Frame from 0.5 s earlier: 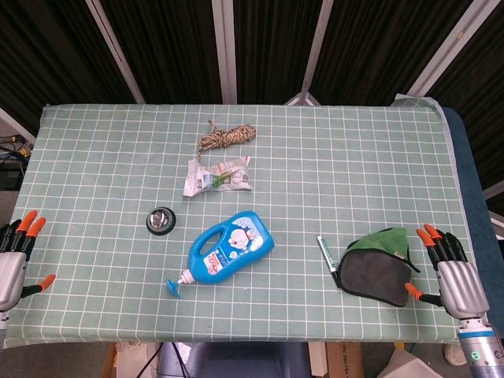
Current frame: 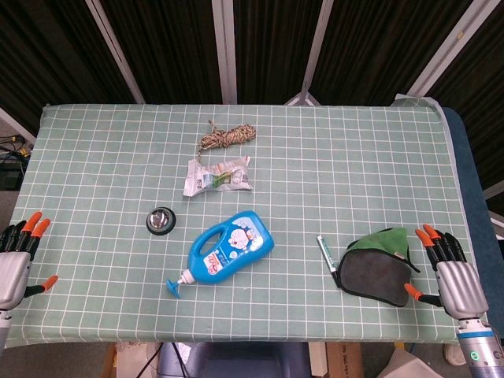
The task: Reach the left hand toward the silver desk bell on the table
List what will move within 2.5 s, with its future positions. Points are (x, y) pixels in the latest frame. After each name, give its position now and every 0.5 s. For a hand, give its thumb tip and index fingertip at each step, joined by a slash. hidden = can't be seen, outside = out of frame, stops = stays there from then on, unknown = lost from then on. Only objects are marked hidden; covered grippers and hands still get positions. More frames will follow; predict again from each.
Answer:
left robot hand: (56, 277)/(48, 220) (80, 266)/(88, 211) (127, 246)/(144, 209) (137, 246)/(156, 211) (139, 239)/(156, 201) (142, 228)/(154, 186)

